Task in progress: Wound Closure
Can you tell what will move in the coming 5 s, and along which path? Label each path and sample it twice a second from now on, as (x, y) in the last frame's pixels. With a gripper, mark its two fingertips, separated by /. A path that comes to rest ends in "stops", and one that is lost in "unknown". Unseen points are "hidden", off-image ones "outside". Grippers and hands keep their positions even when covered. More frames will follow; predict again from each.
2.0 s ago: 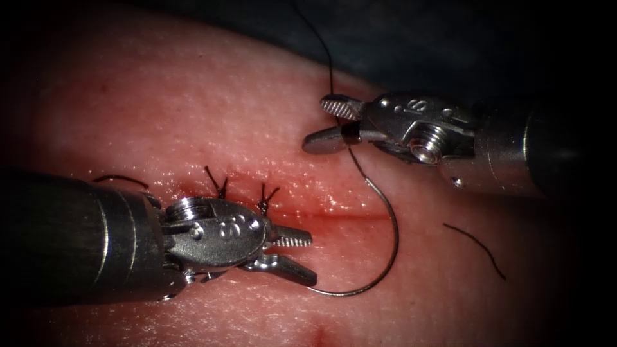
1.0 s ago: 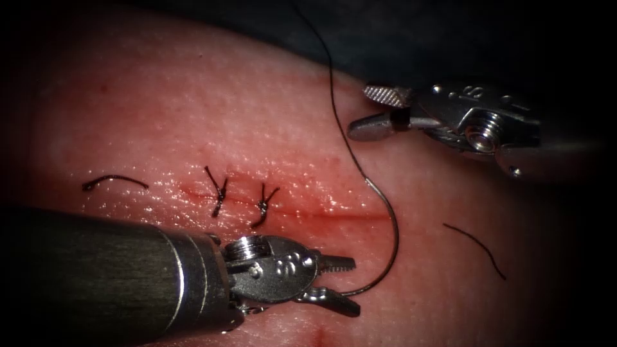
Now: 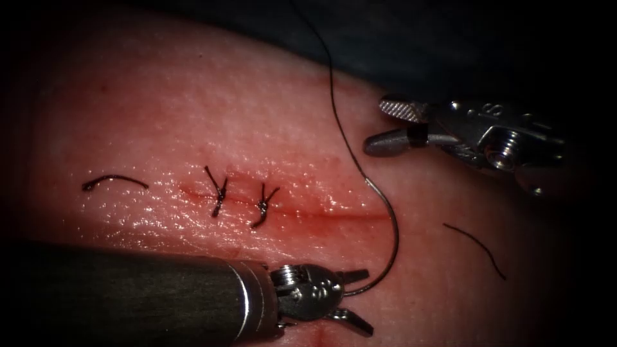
curved suture needle with black thread: (370, 245) (368, 247) (374, 232) (351, 209) (328, 185) (305, 162) (311, 162) (323, 163) (333, 164) stops
left gripper: (368, 274)/(371, 333) (362, 276)/(365, 327) (356, 275)/(358, 293) (332, 255)/(336, 275) (308, 236)/(314, 257) (284, 217)/(292, 239) (288, 220)/(295, 245) (296, 222)/(301, 248) (302, 223)/(307, 250) (303, 223)/(307, 251) (297, 218)/(302, 252)
right gripper: (380, 104)/(364, 147) (387, 113)/(371, 156) (406, 125)/(391, 171) (402, 117)/(376, 156) (398, 109)/(360, 142) (393, 100)/(344, 127) (366, 104)/(315, 136) (359, 104)/(308, 137) (358, 104)/(309, 135) (355, 105)/(314, 131) (346, 110)/(323, 124)

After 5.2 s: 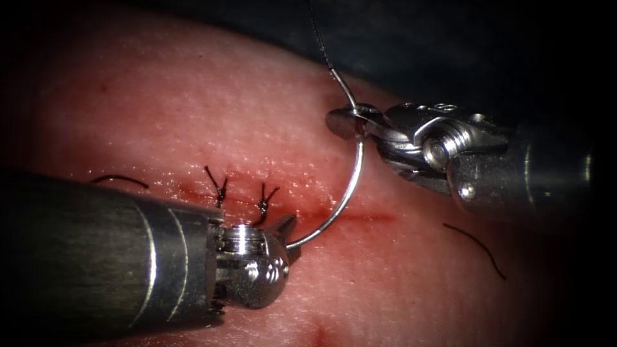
curved suture needle with black thread: (334, 166) (338, 158) (381, 153) (409, 149) (403, 162) (373, 183) (347, 183) (327, 191) (310, 201) (304, 183) (303, 179)
left gripper: (294, 216)/(300, 253) (239, 171)/(275, 286) (236, 192)/(252, 246) (264, 184)/(273, 223) (293, 158)/(308, 227) (313, 150)/(336, 236) (336, 155)/(362, 231) (346, 172)/(357, 212) (350, 189)/(351, 204) (345, 182)/(344, 192) (345, 181)/(343, 190)
right gripper: (342, 112)/(327, 120) (349, 94)/(337, 101) (372, 79)/(362, 93) (392, 63)/(386, 84) (386, 69)/(383, 93) (351, 87)/(348, 110) (324, 80)/(321, 105) (305, 87)/(302, 113) (303, 76)/(296, 128) (331, 65)/(317, 133) (325, 84)/(304, 145)

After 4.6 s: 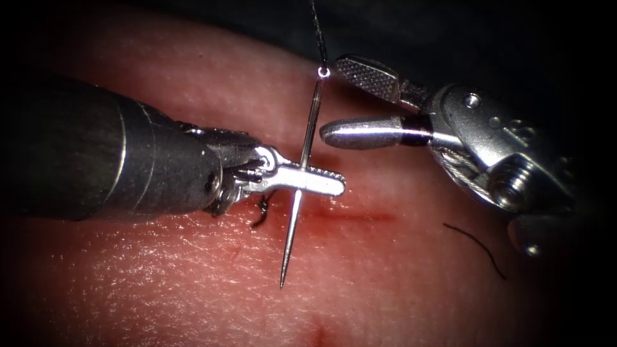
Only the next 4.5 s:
curved suture needle with black thread: (303, 177) (303, 179) (304, 178) (305, 178) (307, 178) (328, 187) (356, 193) (392, 196) (400, 210) (400, 221)
left gripper: (344, 179)/(343, 189) (345, 181)/(343, 191) (348, 179)/(346, 189) (348, 178)/(346, 189) (349, 177)/(347, 188) (336, 168)/(334, 199) (317, 178)/(317, 234) (294, 210)/(300, 288) (290, 211)/(294, 270) (285, 209)/(288, 252)
right gripper: (336, 65)/(321, 133) (322, 89)/(300, 148) (300, 85)/(287, 120) (289, 84)/(277, 114) (275, 89)/(266, 109) (299, 99)/(293, 120) (332, 107)/(326, 128) (370, 115)/(365, 135) (379, 132)/(374, 153) (382, 140)/(376, 163)

